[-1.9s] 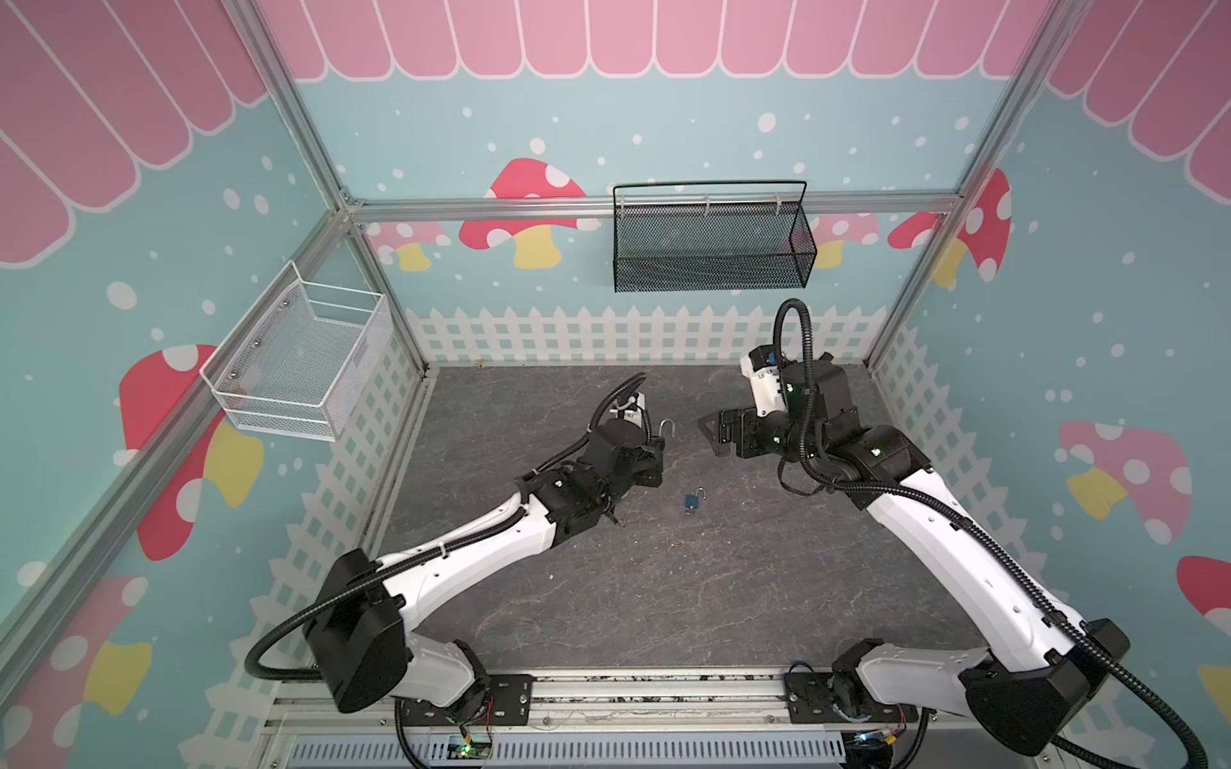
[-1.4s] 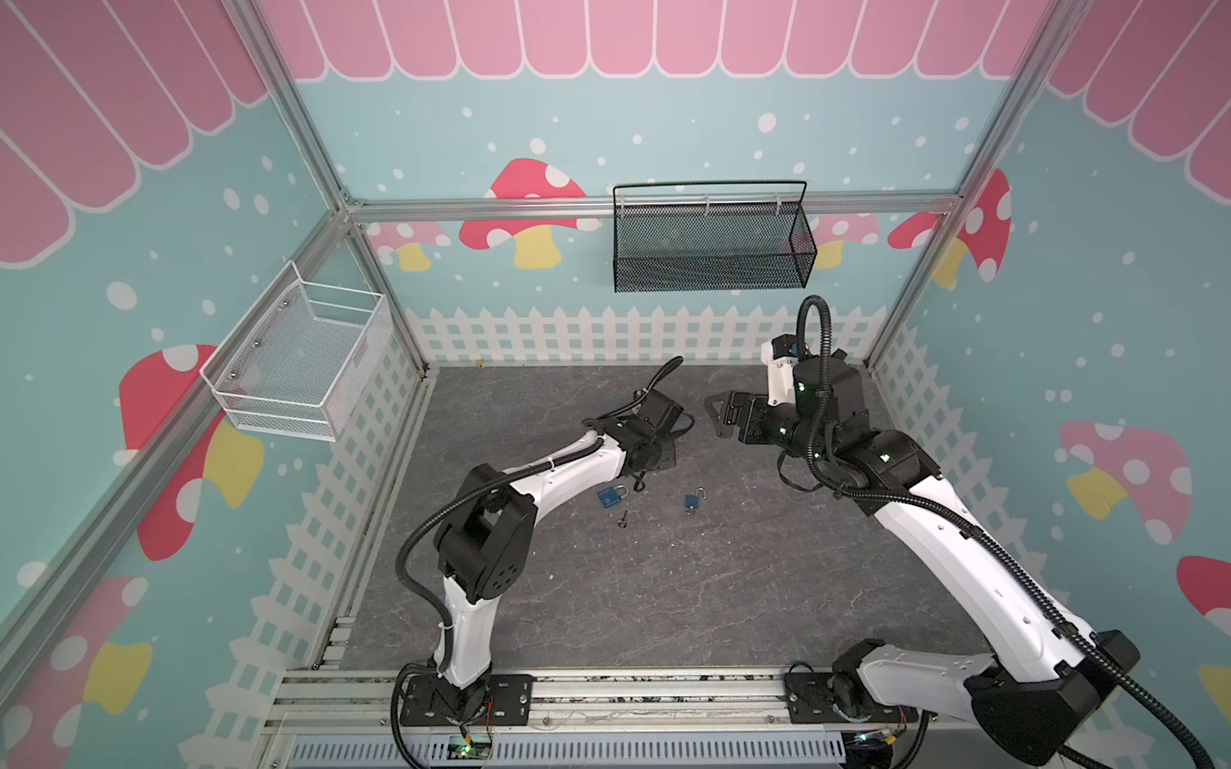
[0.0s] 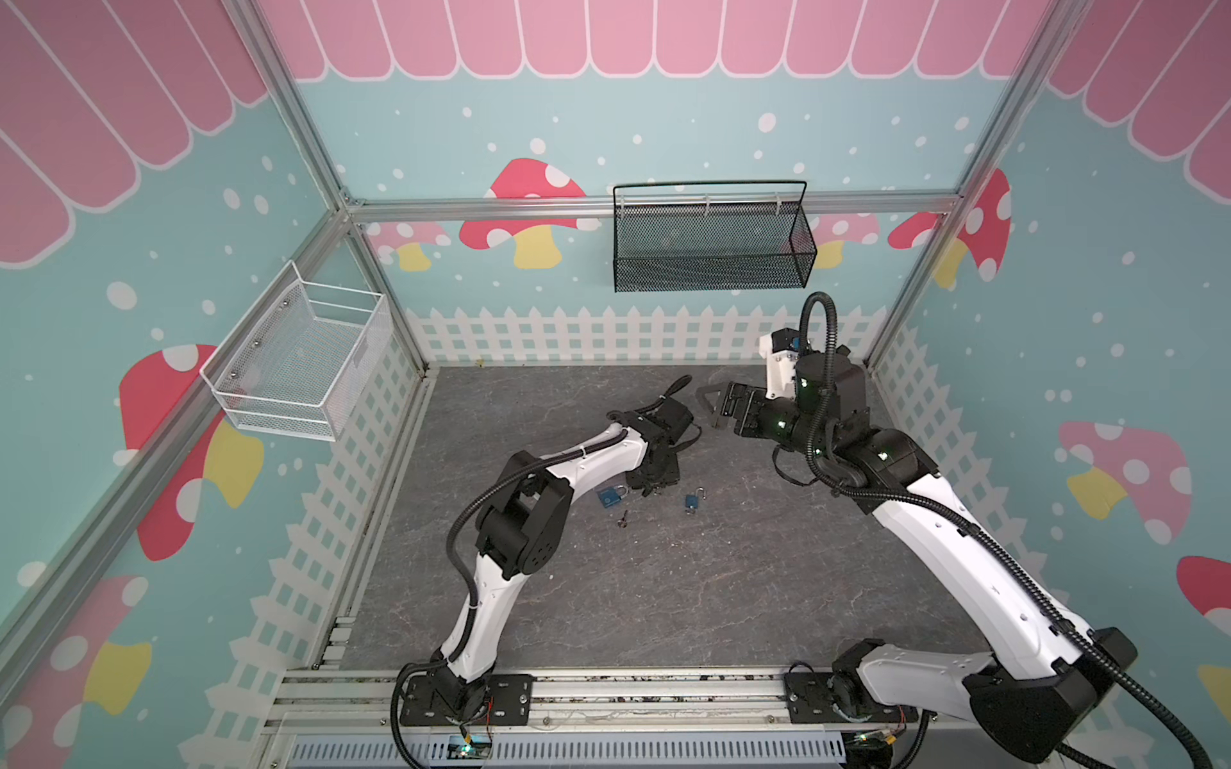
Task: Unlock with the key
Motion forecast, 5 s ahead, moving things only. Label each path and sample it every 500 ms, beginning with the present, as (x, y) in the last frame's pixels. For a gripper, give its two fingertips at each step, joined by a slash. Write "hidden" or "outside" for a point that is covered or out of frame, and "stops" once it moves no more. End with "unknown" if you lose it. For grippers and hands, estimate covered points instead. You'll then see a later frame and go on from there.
robot's left gripper: (646, 480)/(666, 477) (598, 466)/(620, 458) (562, 482)/(582, 473) (548, 494)/(567, 483) (539, 494)/(557, 482) (528, 496)/(545, 482) (533, 496)/(550, 483) (535, 494)/(552, 481) stops
robot's right gripper: (700, 392)/(742, 398) (698, 437)/(740, 441) (650, 513)/(693, 512) (626, 521)/(662, 517) (609, 522)/(638, 518) (606, 523)/(633, 521) (624, 527)/(648, 525) (620, 521)/(641, 518) (626, 523)/(639, 520) (630, 519)/(637, 518) (644, 520)/(645, 519)

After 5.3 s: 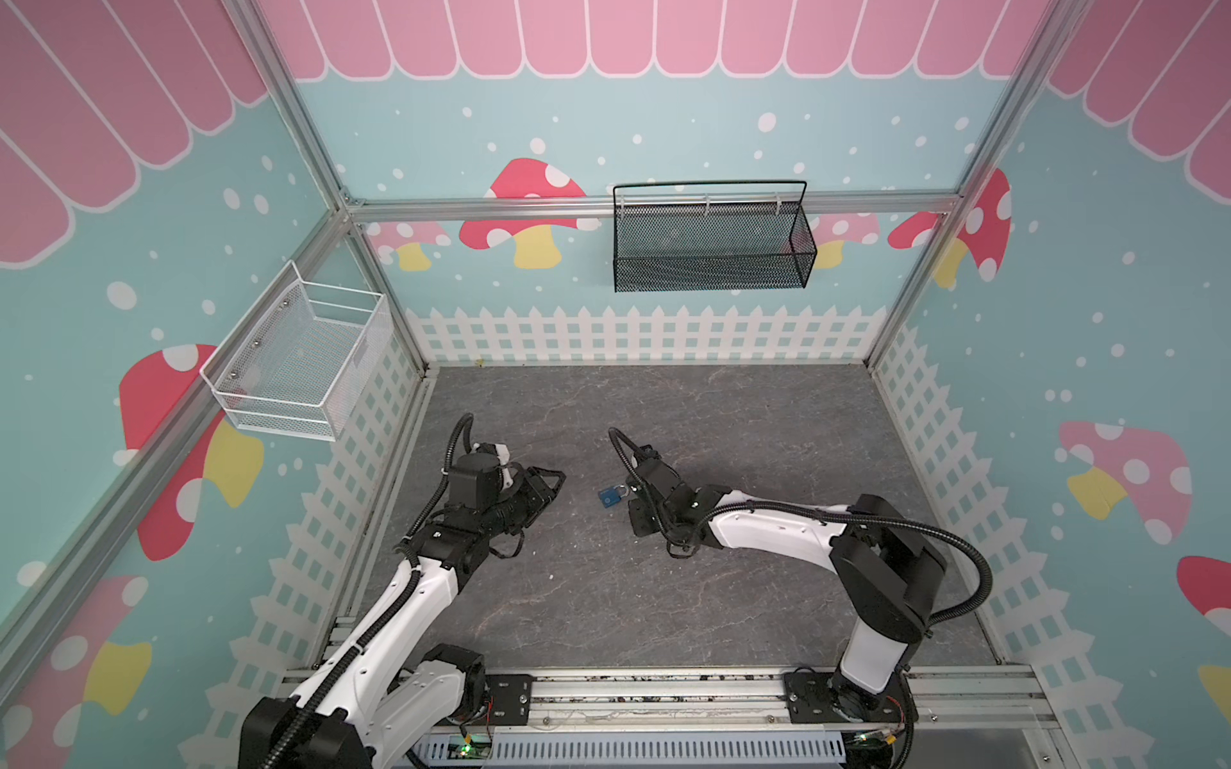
small silver key: hidden (629, 494) (630, 488) (632, 485) (635, 481) (629, 468) (633, 446) (638, 440) (642, 440) (642, 440) (648, 461)
robot's left gripper: (549, 492)/(563, 476) (580, 488)/(594, 474) (614, 477)/(626, 468) (633, 479)/(641, 475) (639, 477)/(639, 477) (632, 457)/(632, 457) (634, 431)/(634, 431) (643, 426)/(643, 427) (645, 427)/(645, 427) (646, 425)/(646, 425) (614, 426)/(630, 427)
robot's right gripper: (641, 506)/(642, 506) (633, 497)/(634, 496) (634, 502)/(635, 501) (636, 498)/(637, 497) (638, 493)/(639, 492) (638, 490)/(655, 475) (644, 466)/(652, 460) (638, 448)/(640, 447) (640, 443)/(641, 442) (641, 442)/(641, 441) (652, 459)/(653, 459)

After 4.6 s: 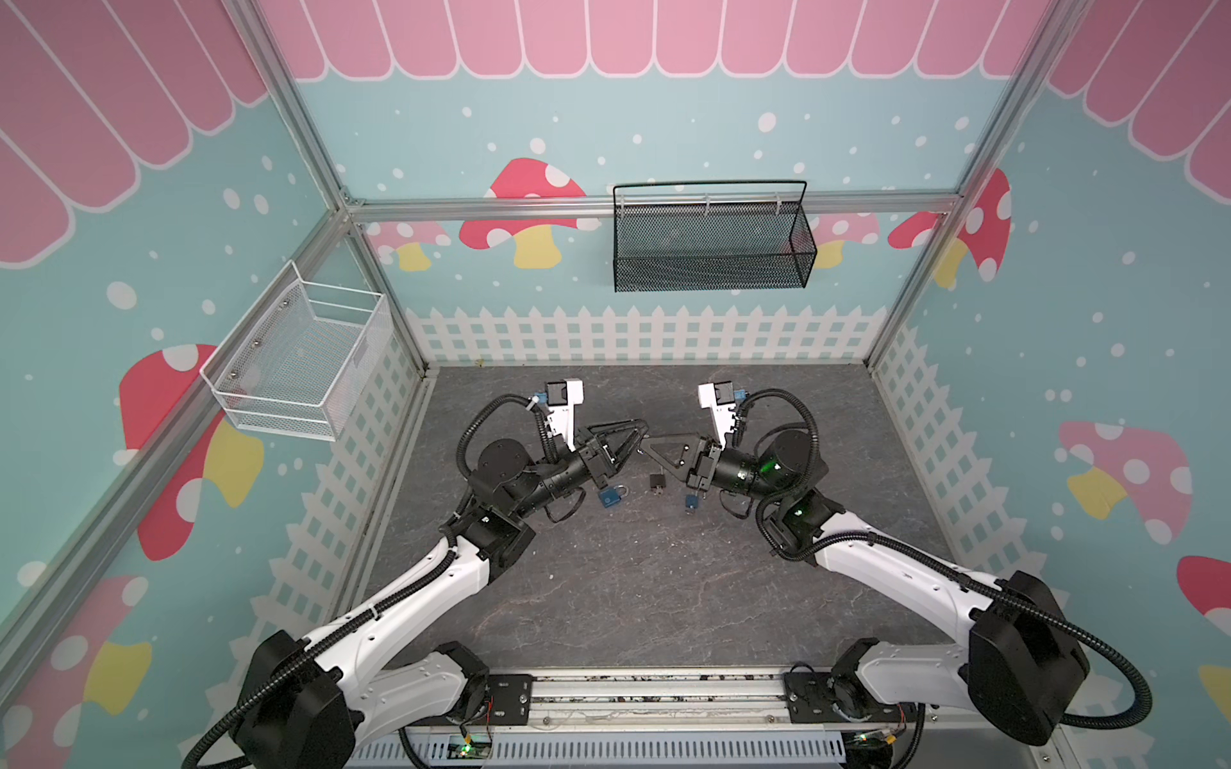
small silver key: (642, 440) (650, 469) (660, 499) (664, 503) (667, 502) (668, 500) (672, 500) (675, 503) (677, 509) (681, 513) (662, 527)
robot's left gripper: (644, 424)/(647, 426) (596, 426)/(615, 422) (592, 461)/(617, 454) (603, 474)/(628, 470) (609, 486)/(634, 483) (610, 504)/(638, 502) (608, 502)/(630, 502) (613, 502)/(630, 500) (613, 501)/(626, 499) (609, 489)/(622, 483) (620, 492)/(632, 484)
robot's right gripper: (642, 441)/(642, 441) (655, 475)/(655, 475) (668, 511)/(669, 511) (671, 513)/(672, 513) (674, 510)/(675, 510) (676, 510)/(676, 510) (679, 508)/(680, 508) (683, 514)/(684, 513) (685, 520)/(686, 519) (688, 523)/(689, 523) (669, 537)/(670, 537)

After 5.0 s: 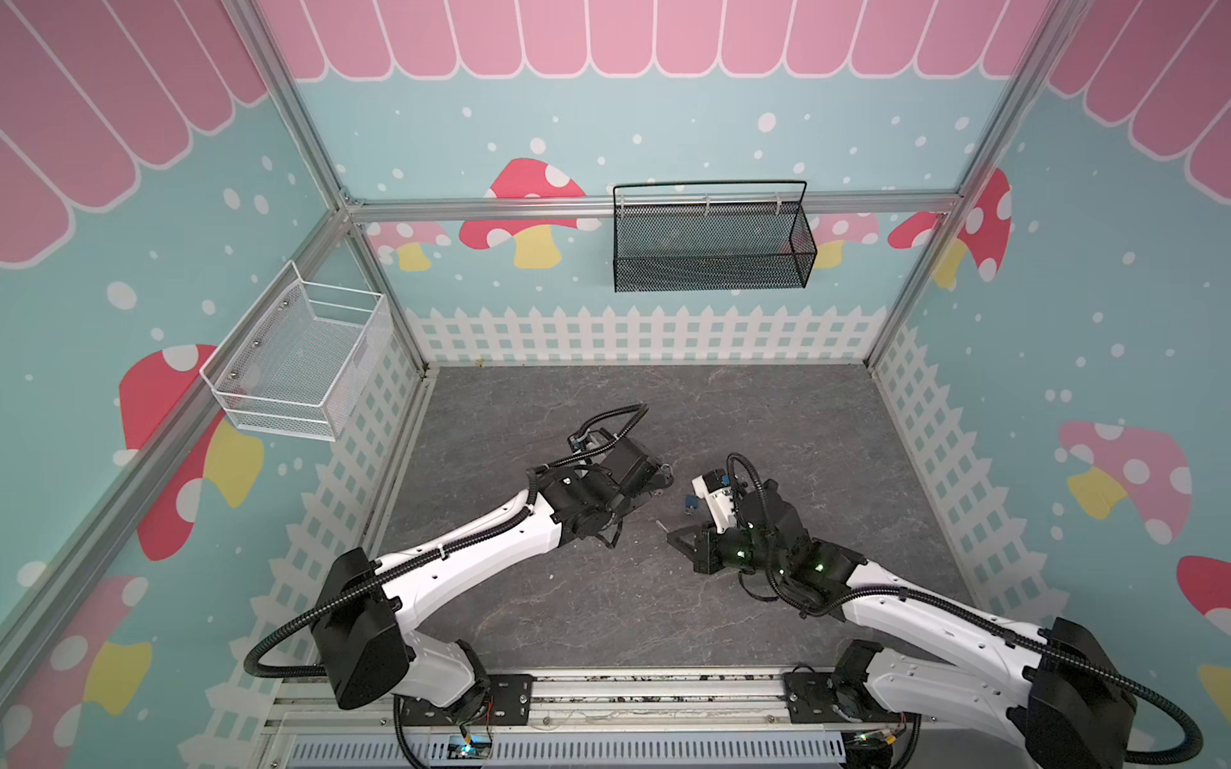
small silver key: (662, 527) (642, 530) (637, 529) (637, 527) (636, 527) (635, 527) (636, 525) (637, 523) hidden hidden hidden
robot's right gripper: (669, 537)/(670, 537) (647, 536)/(648, 536) (641, 537)/(642, 537) (642, 536)/(643, 536) (637, 534)/(638, 534) (640, 533)/(641, 533) (639, 531)/(640, 531) (641, 529)/(642, 529) stops

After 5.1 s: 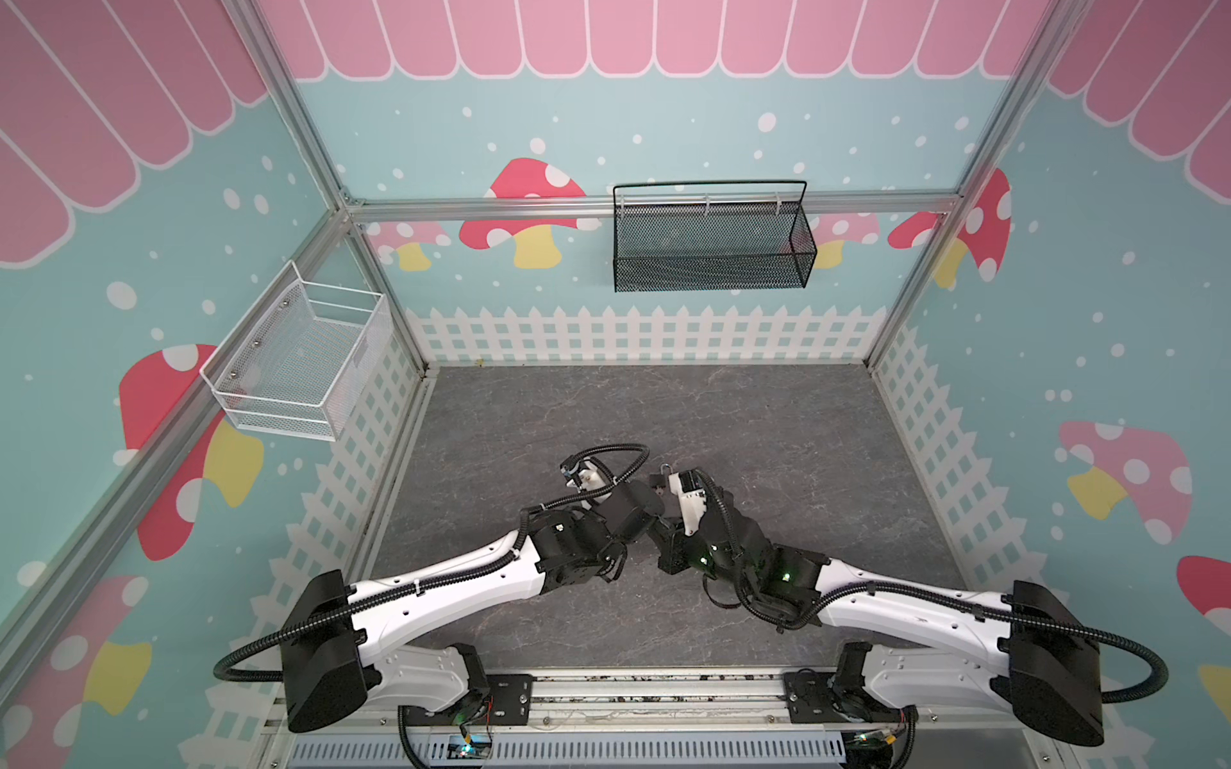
large blue padlock: hidden hidden hidden (633, 501) (634, 496) (627, 499) (606, 523) (614, 529) (621, 525) stops
robot's left gripper: (627, 504)/(638, 496) (630, 515)/(640, 506) (629, 516)/(638, 507) (638, 508)/(646, 498) (637, 500)/(644, 491) (627, 499)/(637, 492) (585, 517)/(599, 519) (612, 527)/(625, 536) stops
robot's right gripper: (646, 523)/(647, 523) (642, 525)/(643, 525) (640, 527)/(640, 527) (648, 520)/(649, 520) (648, 513)/(648, 514) (646, 508)/(653, 509) (666, 504)/(691, 493) (650, 504)/(684, 480) (628, 503)/(662, 475) (626, 499)/(661, 471) (623, 489)/(659, 462)

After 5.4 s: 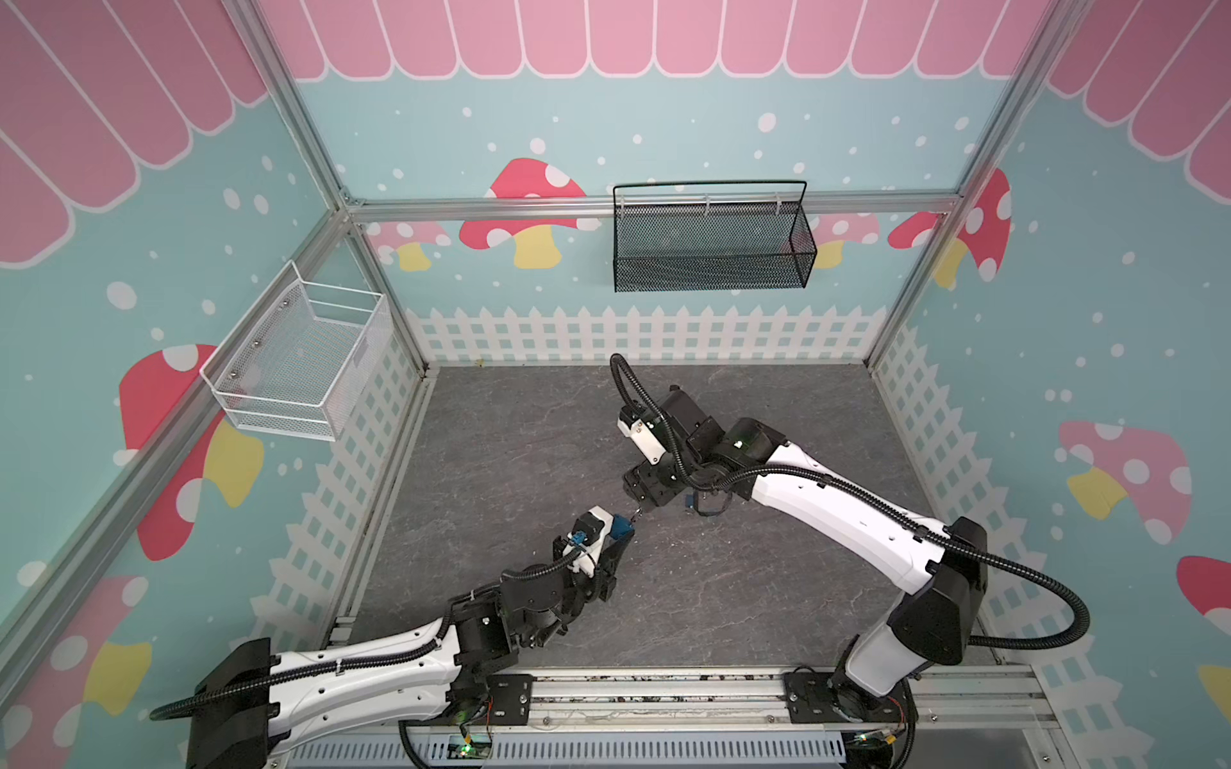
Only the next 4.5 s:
large blue padlock: (623, 525) (617, 519) (608, 494) hidden hidden (621, 558) stops
robot's left gripper: (616, 520)/(630, 529) (609, 514)/(623, 523) (601, 495)/(616, 499) (619, 538)/(633, 539) (616, 558)/(629, 558) (611, 556)/(630, 554) (533, 486)/(579, 470) (436, 505)/(484, 486) (468, 459)/(514, 451) (469, 455)/(515, 447)
robot's right gripper: (628, 489)/(662, 462) (638, 497)/(673, 468) (693, 484)/(740, 462) (759, 491)/(810, 489) (766, 489)/(816, 490) (767, 486)/(816, 489) (800, 468)/(852, 480) (811, 468)/(860, 477) (792, 469)/(841, 466) (791, 467)/(839, 464)

